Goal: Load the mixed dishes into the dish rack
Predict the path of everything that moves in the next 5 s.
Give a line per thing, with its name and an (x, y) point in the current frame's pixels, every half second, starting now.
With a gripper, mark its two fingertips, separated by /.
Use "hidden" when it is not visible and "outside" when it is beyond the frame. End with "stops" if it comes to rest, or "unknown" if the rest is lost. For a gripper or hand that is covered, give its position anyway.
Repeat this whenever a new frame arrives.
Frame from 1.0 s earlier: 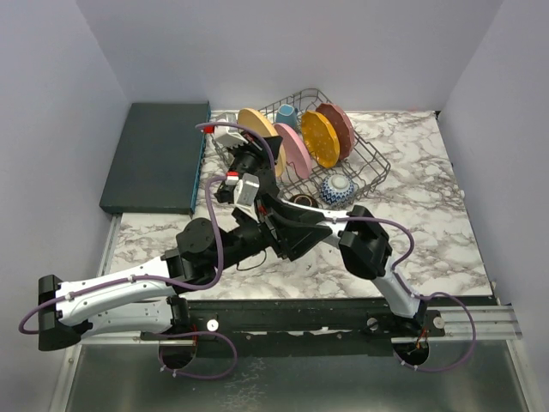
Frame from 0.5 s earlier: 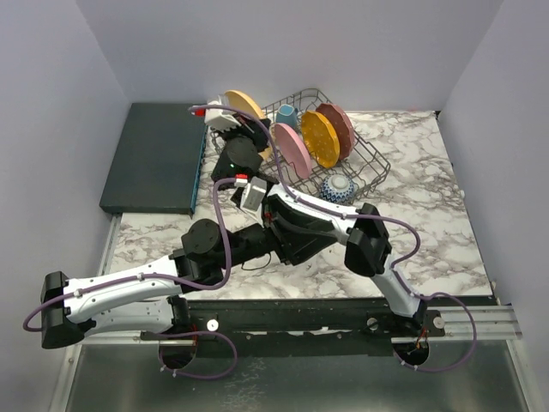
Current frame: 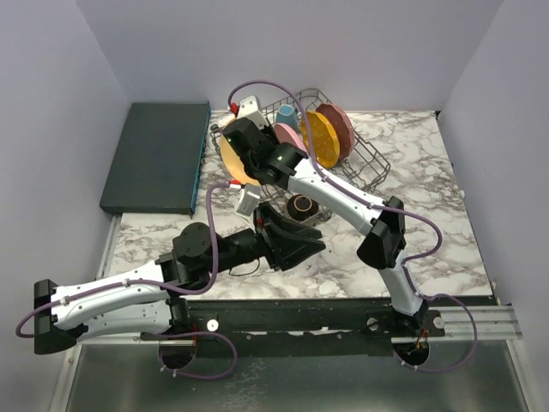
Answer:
pale orange plate: (243, 152) (252, 157) (272, 149) (274, 146) (271, 152) (272, 152) (273, 152) (273, 152) (269, 154) (264, 155) (262, 159)
robot's left gripper: (321, 232)/(325, 242) (268, 230)/(279, 241) (224, 233)/(236, 241) (227, 238)/(240, 246) (223, 239)/(236, 246) stops
robot's right gripper: (274, 139)/(274, 139) (280, 143)/(280, 143) (288, 136)/(288, 136) (285, 135)/(285, 135) (283, 142)/(283, 142) (285, 142)/(285, 142) (286, 139)/(286, 139) (286, 140)/(286, 140) (282, 143)/(282, 143) (274, 149)/(277, 147) (270, 152)/(277, 147)

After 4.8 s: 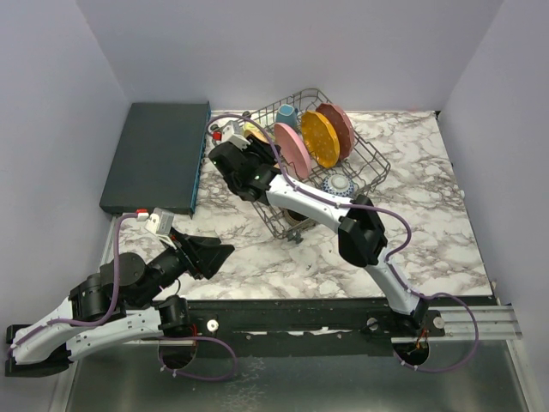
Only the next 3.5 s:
pale orange plate: (262, 156) (262, 163) (263, 168) stops
robot's left gripper: (219, 239)/(233, 246) (219, 239)/(233, 246) (219, 239)/(233, 246) (220, 239)/(233, 245) (220, 239)/(233, 245) (219, 238)/(234, 244) (212, 236)/(236, 244) (217, 236)/(245, 243)
robot's right gripper: (271, 151)/(277, 147) (269, 156)/(276, 150) (267, 162)/(278, 155) (266, 172)/(279, 164) (261, 174)/(275, 166) (262, 180)/(282, 171) (278, 190)/(303, 179) (300, 198)/(328, 189)

